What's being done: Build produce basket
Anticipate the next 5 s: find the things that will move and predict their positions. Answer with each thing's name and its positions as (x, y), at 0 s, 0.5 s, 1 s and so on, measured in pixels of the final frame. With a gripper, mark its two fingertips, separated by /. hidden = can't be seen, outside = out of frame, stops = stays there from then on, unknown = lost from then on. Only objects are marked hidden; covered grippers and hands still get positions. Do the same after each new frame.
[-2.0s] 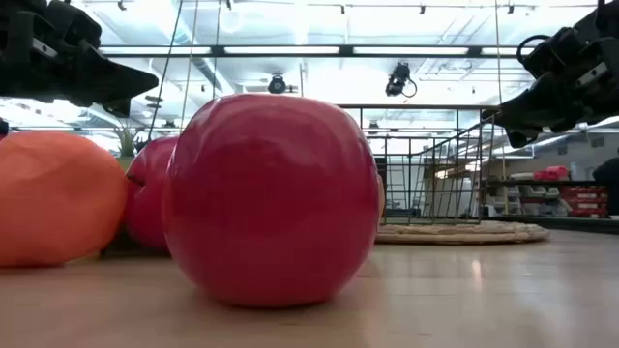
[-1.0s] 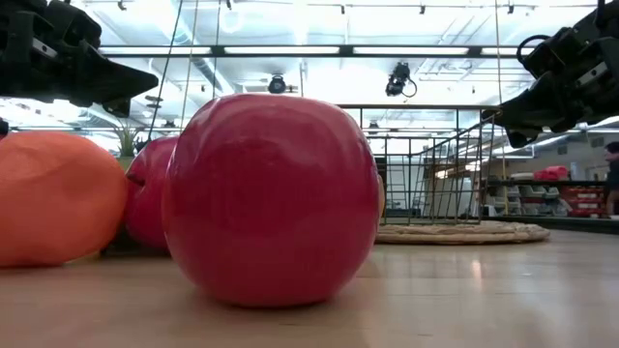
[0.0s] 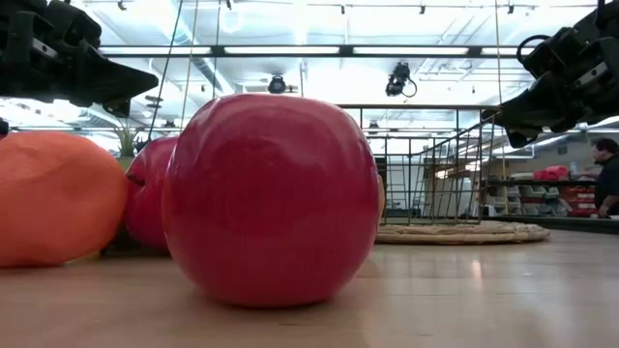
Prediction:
robot's right gripper: (481, 119)/(481, 119) (481, 119)/(481, 119) (481, 119)/(481, 119) (481, 118)/(481, 119) (481, 118)/(481, 119) (481, 119)/(481, 119) (481, 119)/(481, 119) (481, 117)/(480, 117) (480, 114)/(479, 114) (475, 74)/(474, 75) (474, 53)/(473, 53)

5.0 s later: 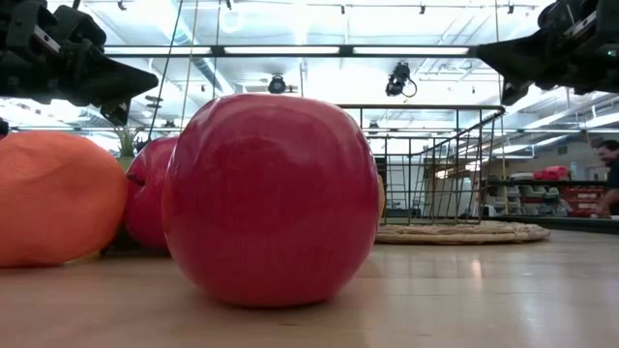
watermelon slice: (327, 207) (327, 207) (327, 207) (329, 207) (332, 206) (334, 206) (340, 164) (346, 93) (353, 23) (368, 74) (367, 138)
robot's left gripper: (158, 84)/(156, 83) (159, 52)/(157, 50) (158, 34)/(157, 33) (159, 39)/(158, 37) (159, 42)/(158, 41) (159, 43)/(158, 42) stops
robot's right gripper: (474, 53)/(473, 53) (470, 63)/(460, 73) (414, 23)/(399, 35) (357, 94)/(333, 96) (352, 175)/(327, 169) (348, 173)/(329, 169) (335, 172)/(333, 171) (329, 60)/(326, 61) outside (382, 71)/(381, 69) (376, 126)/(372, 114)

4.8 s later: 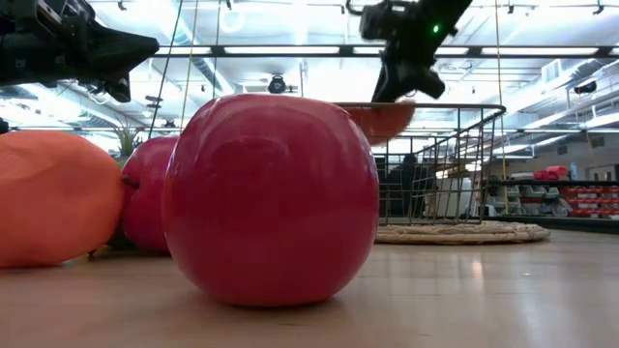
watermelon slice: (372, 118) (360, 167) (355, 198) stops
robot's left gripper: (160, 48)/(159, 47) (160, 49)/(159, 48) (162, 53)/(161, 52) (164, 72)/(162, 70) outside (214, 43)/(213, 41) (183, 118)/(193, 117) (181, 169)/(190, 169) (180, 187)/(190, 186) (162, 209)/(171, 207) (178, 198)/(187, 196)
robot's right gripper: (376, 109)/(374, 104) (376, 125)/(372, 107) (321, 50)/(320, 47) (310, 47)/(301, 45) (350, 53)/(336, 53) (382, 94)/(369, 88) (400, 109)/(385, 101) (404, 112)/(389, 104) stops

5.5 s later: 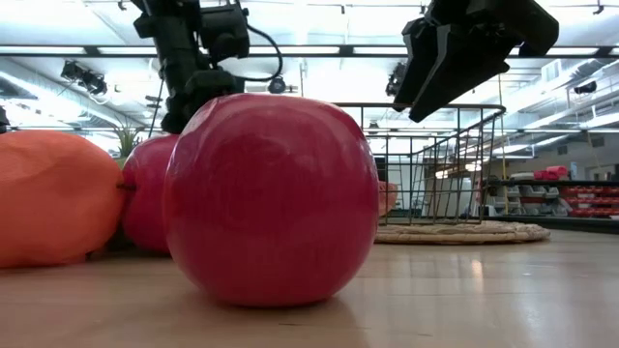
yellow pear: hidden hidden hidden hidden hidden hidden (204, 112) (293, 39) (349, 35) (372, 53) (370, 63)
robot's left gripper: (202, 166)/(213, 158) (190, 168)/(198, 160) (140, 167)/(138, 158) (154, 165)/(152, 158) (145, 191)/(142, 194) (138, 194)/(135, 197) (177, 147)/(177, 137) (305, 17)/outside (348, 59)/(354, 52) (366, 60)/(374, 55) (367, 60)/(373, 56)
robot's right gripper: (413, 119)/(397, 110) (416, 120)/(400, 112) (417, 121)/(401, 112) (418, 121)/(401, 113) (421, 123)/(405, 115) (421, 123)/(405, 115) (424, 124)/(406, 116) (429, 53)/(424, 46) outside outside (370, 47)/(382, 40)

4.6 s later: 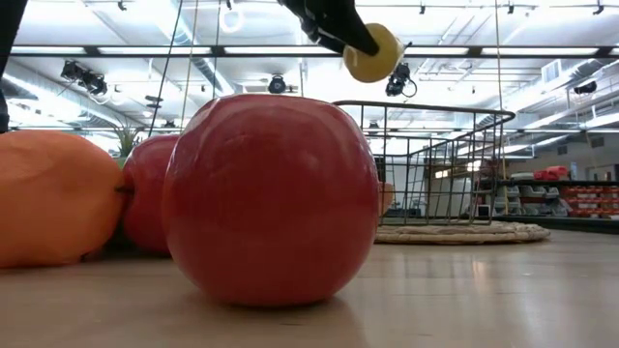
yellow pear: (372, 53) (369, 66) (365, 63) (374, 123) (383, 184) (389, 190) (392, 194) stops
robot's left gripper: (366, 59)/(374, 53) (367, 60)/(374, 55) (366, 54)/(374, 48) (362, 58)/(368, 55) (360, 61)/(368, 58) (265, 106)/(269, 111) (229, 133)/(228, 138) (220, 194)/(216, 202) (216, 212)/(213, 220) (214, 209)/(213, 212) (231, 119)/(232, 119)
robot's right gripper: outside (373, 47)/(384, 41) (391, 45)/(400, 38) (387, 30)/(396, 26) (367, 43)/(376, 37) (402, 48)/(401, 51) (409, 71)/(406, 71) (413, 66)/(409, 67) (413, 66)/(409, 67) (415, 68)/(411, 68) (428, 79)/(423, 78)

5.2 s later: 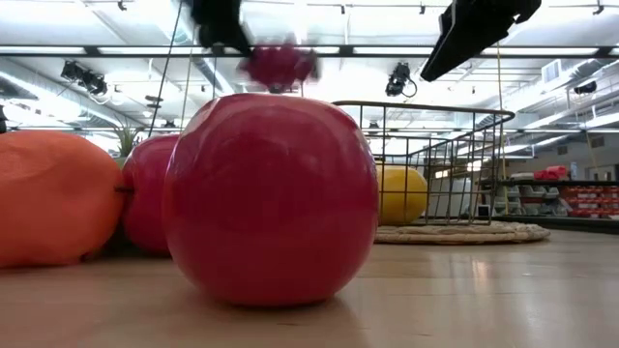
bunch of red grapes: (279, 66) (337, 55) (367, 68) (362, 76) (347, 94) hidden (397, 202) stops
robot's left gripper: (260, 54)/(260, 54) (318, 52)/(318, 52) (342, 68)/(343, 66) (336, 75)/(338, 73) (323, 89)/(327, 87) (315, 94)/(331, 84) (295, 110)/(309, 104) (260, 81)/(267, 69) (221, 64)/(222, 40) (219, 62)/(216, 33) (223, 62)/(224, 30)
robot's right gripper: (429, 79)/(424, 78) (435, 22)/(437, 26) (448, 7)/(447, 15) (449, 15)/(448, 21) (449, 15)/(448, 21) (449, 15)/(448, 21) (444, 16)/(441, 24) (398, 19)/(379, 28) outside/(306, 0) outside/(310, 25) outside/(286, 7)

